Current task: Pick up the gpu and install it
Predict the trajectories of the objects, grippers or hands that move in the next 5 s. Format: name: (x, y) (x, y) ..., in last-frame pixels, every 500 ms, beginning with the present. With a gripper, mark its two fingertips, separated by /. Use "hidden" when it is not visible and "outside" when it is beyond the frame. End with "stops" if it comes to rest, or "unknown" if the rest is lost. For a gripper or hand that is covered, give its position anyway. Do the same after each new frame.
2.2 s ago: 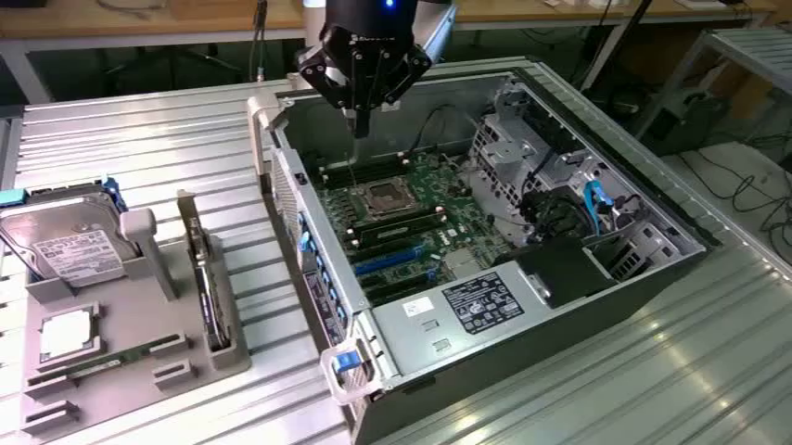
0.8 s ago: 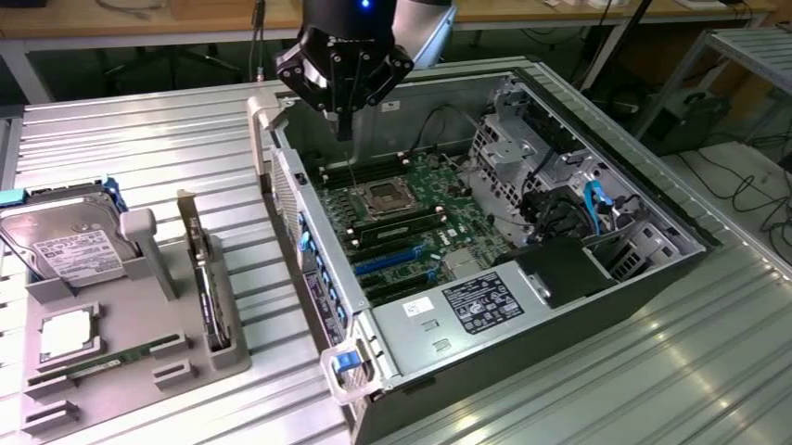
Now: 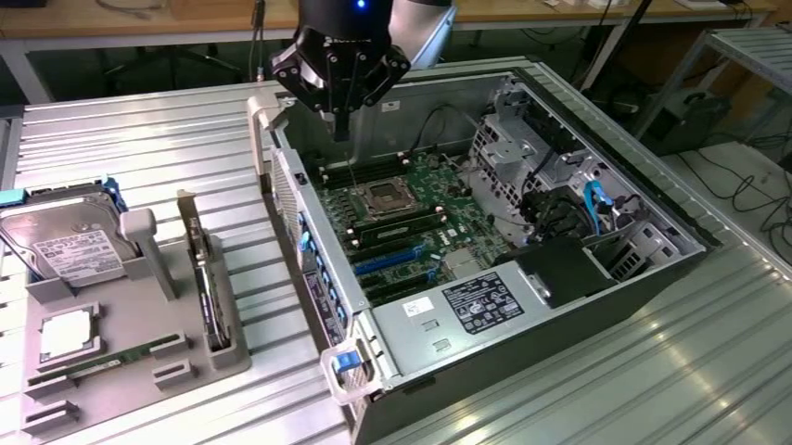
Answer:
gripper: (340, 137)/(340, 137) (338, 137)/(338, 137) (337, 137)/(336, 138) (334, 138)/(334, 138) (332, 138)/(332, 138) (331, 139)/(330, 139) (329, 139)/(328, 139) (327, 139)/(326, 139) stops

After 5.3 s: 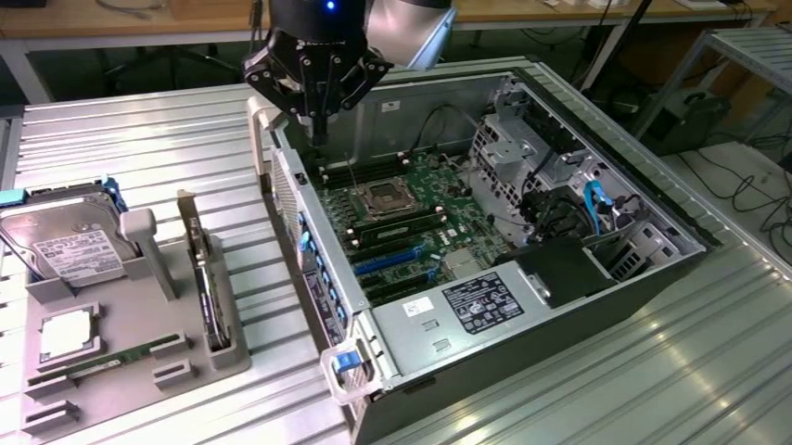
gripper: (320, 141)/(319, 141) (317, 141)/(317, 141) (315, 142)/(315, 142) (312, 143)/(312, 143) (310, 143)/(310, 144) (308, 144)/(308, 144) (306, 145)/(305, 145) (304, 146)/(303, 146) (302, 146)/(301, 147) stops

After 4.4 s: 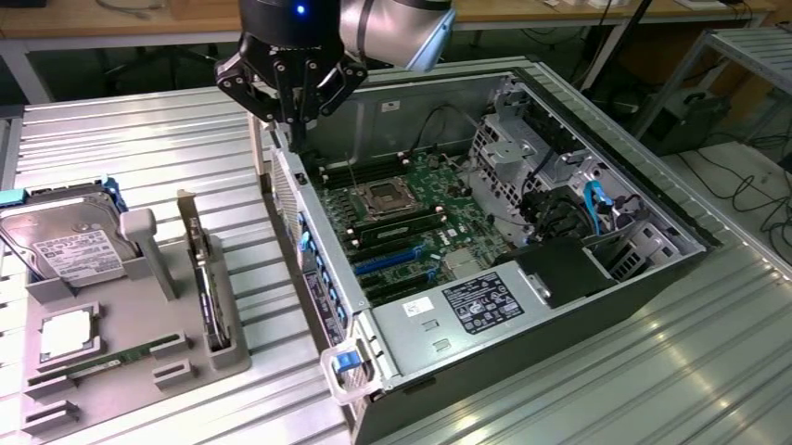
gripper: (300, 147)/(299, 147) (298, 148)/(297, 148) (296, 148)/(295, 148) (294, 149)/(294, 149) (293, 150)/(292, 150) (290, 151)/(290, 151) (289, 152)/(288, 152) (287, 153)/(287, 153) (285, 154)/(284, 154) stops

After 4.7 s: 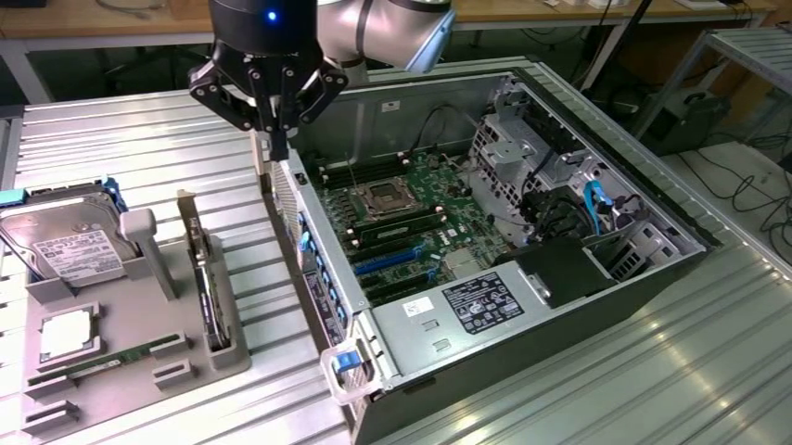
gripper: (281, 155)/(281, 156) (278, 156)/(278, 157) (275, 158)/(275, 158) (273, 159)/(272, 159) (270, 160)/(269, 160) (268, 161)/(267, 161) (266, 162)/(265, 162) (263, 164)/(263, 164) (261, 166)/(261, 166) (259, 168)/(259, 168) (252, 170)/(251, 170)

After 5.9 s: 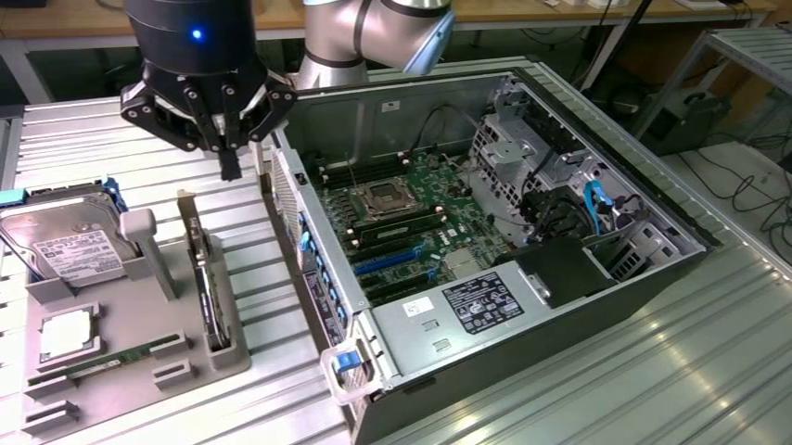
gripper: (235, 174)/(235, 174) (228, 176)/(227, 176) (221, 177)/(220, 178) (214, 179)/(213, 179) (207, 180)/(206, 181) (202, 181)/(201, 181) (192, 183)/(192, 183) (184, 185)/(184, 185) (177, 187)/(177, 187) (169, 188)/(168, 188) (167, 189)/(167, 189)

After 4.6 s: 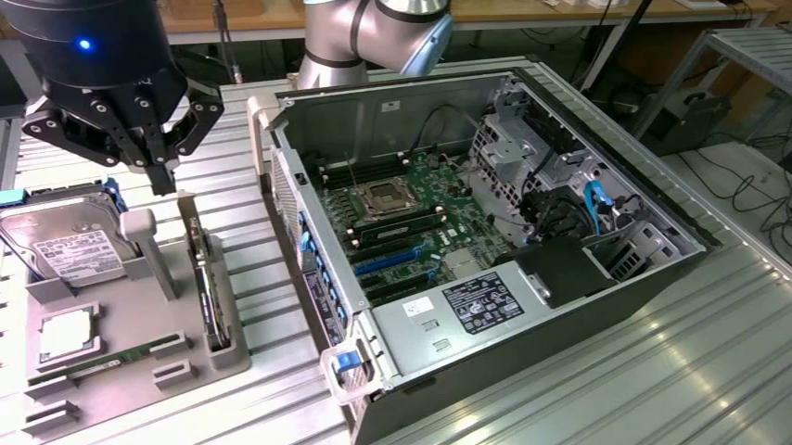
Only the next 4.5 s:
gripper: (168, 189)/(167, 189) (167, 189)/(167, 189) (167, 189)/(167, 189) (167, 189)/(167, 189) (178, 187)/(156, 191) (195, 182)/(135, 192) (200, 185)/(132, 197) (202, 191)/(135, 204) stops

